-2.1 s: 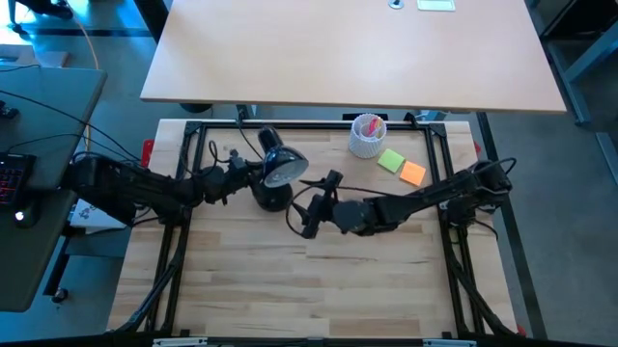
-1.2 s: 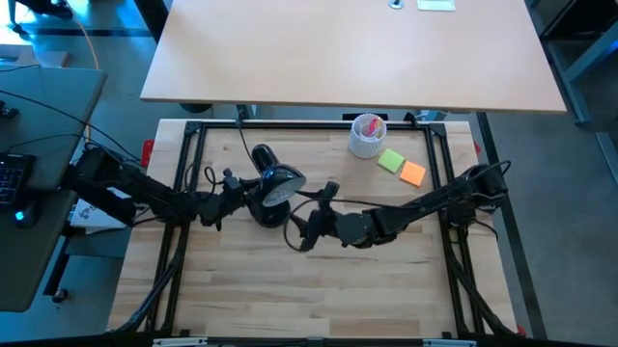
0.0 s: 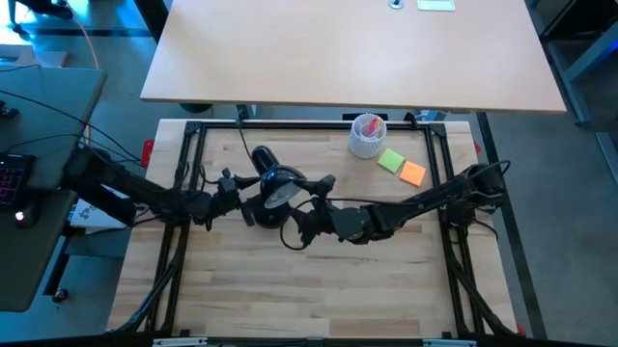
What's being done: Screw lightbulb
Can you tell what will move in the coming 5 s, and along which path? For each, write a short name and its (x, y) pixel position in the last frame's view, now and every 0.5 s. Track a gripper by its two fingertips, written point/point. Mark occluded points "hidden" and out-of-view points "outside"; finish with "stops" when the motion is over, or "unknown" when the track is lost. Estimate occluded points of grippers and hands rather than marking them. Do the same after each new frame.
robot's left gripper: (263, 179)/(269, 192) (256, 172)/(264, 185) (258, 172)/(265, 185) (256, 170)/(263, 183) (253, 163)/(260, 175) (258, 169)/(262, 180) stops
robot's right gripper: (286, 206)/(293, 182) (281, 205)/(292, 182) (283, 198)/(300, 176) (285, 195)/(301, 175) (279, 193)/(294, 171) (278, 185)/(292, 164) (283, 180)/(285, 169) (284, 179)/(283, 170) (281, 191)/(284, 175) (294, 203)/(301, 180) (294, 199)/(305, 180)

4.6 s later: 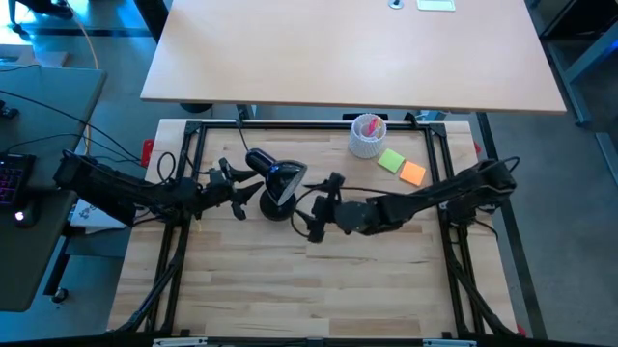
black desk lamp: (276, 183) (276, 183) (277, 183) (280, 180) (283, 178) (284, 177) (284, 177) (284, 177) (285, 177) (288, 173) (291, 169)
robot's left gripper: (260, 172)/(263, 182) (259, 170)/(263, 179) (250, 165)/(254, 175) (244, 149)/(248, 157) (253, 151)/(256, 159) (254, 152)/(257, 160) stops
robot's right gripper: (295, 209)/(303, 187) (292, 199)/(302, 180) (288, 190)/(298, 172) (286, 183)/(293, 167) (288, 177)/(297, 157) (293, 179)/(297, 163) (295, 190)/(306, 169) (291, 183)/(302, 169) (290, 173)/(298, 160) (295, 168)/(303, 153) (301, 171)/(309, 156)

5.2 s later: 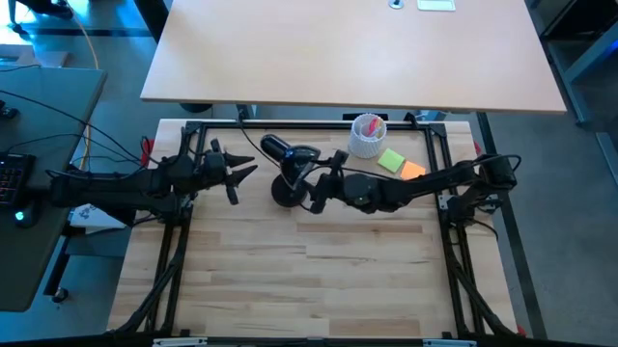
robot's left gripper: (254, 158)/(257, 165) (255, 158)/(257, 165) (255, 159)/(258, 165) (257, 160)/(260, 166) (262, 158)/(264, 164) (266, 161)/(269, 167) (278, 155)/(282, 163) (287, 149)/(291, 155) (299, 160)/(300, 162) stops
robot's right gripper: (299, 179)/(307, 161) (301, 171)/(312, 153) (296, 167)/(306, 148) (298, 163)/(308, 145) (303, 164)/(307, 146) (309, 175)/(317, 154) (321, 191)/(331, 175) (316, 175)/(324, 159) (315, 173)/(324, 157) (314, 186)/(321, 167) (324, 199)/(331, 178)

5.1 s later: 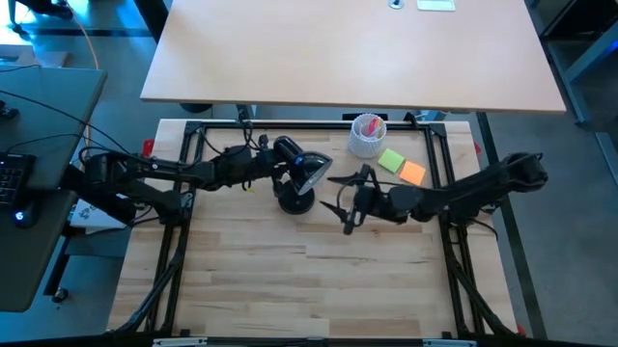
black desk lamp: (300, 174) (300, 174) (300, 173) (300, 172) (300, 172) (300, 171) (299, 171) (299, 171) (293, 162) (293, 161) (286, 149)
white lightbulb: hidden hidden hidden hidden hidden hidden hidden hidden (311, 165) (342, 173) (354, 197)
robot's left gripper: (297, 159)/(298, 162) (297, 159)/(298, 162) (297, 159)/(298, 161) (297, 158)/(298, 161) (296, 157)/(298, 160) (296, 157)/(297, 160) (296, 156)/(297, 159) (295, 154)/(296, 157) (287, 148)/(289, 150) (287, 148)/(288, 151) (278, 131)/(282, 140)
robot's right gripper: (320, 201)/(327, 179) (303, 178)/(316, 162) (303, 173)/(313, 156) (308, 168)/(308, 158) (306, 184)/(310, 166) (306, 185)/(321, 166) (299, 168)/(314, 150) (305, 169)/(310, 152) (310, 173)/(312, 158) (338, 184)/(344, 166) (351, 205)/(358, 189)

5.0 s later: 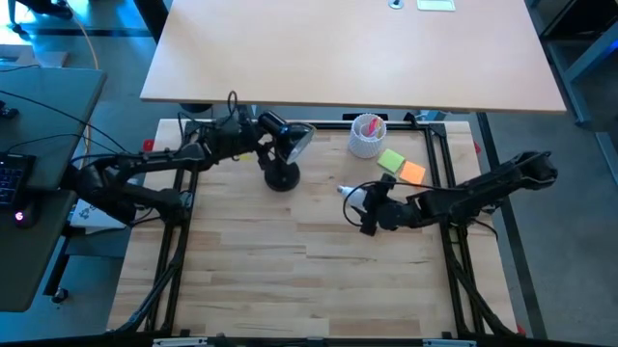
white lightbulb: (354, 197) (362, 196) (370, 196) (362, 212) (350, 233) (351, 236) (356, 234) (354, 231) (351, 232) (350, 225) (350, 223)
robot's left gripper: (278, 131)/(282, 140) (265, 139)/(270, 150) (256, 160)/(262, 171) (261, 186)/(266, 198) (272, 191)/(277, 203) (278, 183)/(284, 195) (277, 172)/(284, 183) (270, 190)/(275, 203) (239, 178)/(240, 187) (239, 187)/(239, 190) (235, 185)/(235, 185)
robot's right gripper: (351, 205)/(358, 189) (355, 208)/(361, 191) (370, 199)/(376, 182) (362, 228)/(363, 211) (353, 247)/(351, 230) (352, 248)/(352, 231) (360, 243)/(362, 227) (365, 243)/(367, 223) (387, 228)/(387, 208) (388, 229)/(382, 211) (383, 210)/(383, 208)

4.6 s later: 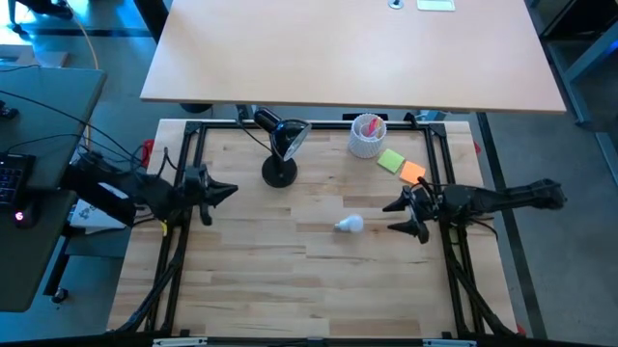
robot's right gripper: (387, 227)/(382, 211) (383, 209)/(383, 208) (387, 207)/(387, 207) (387, 202)/(387, 202) (385, 192)/(385, 192) (385, 194)/(385, 194) (389, 204)/(389, 204) stops

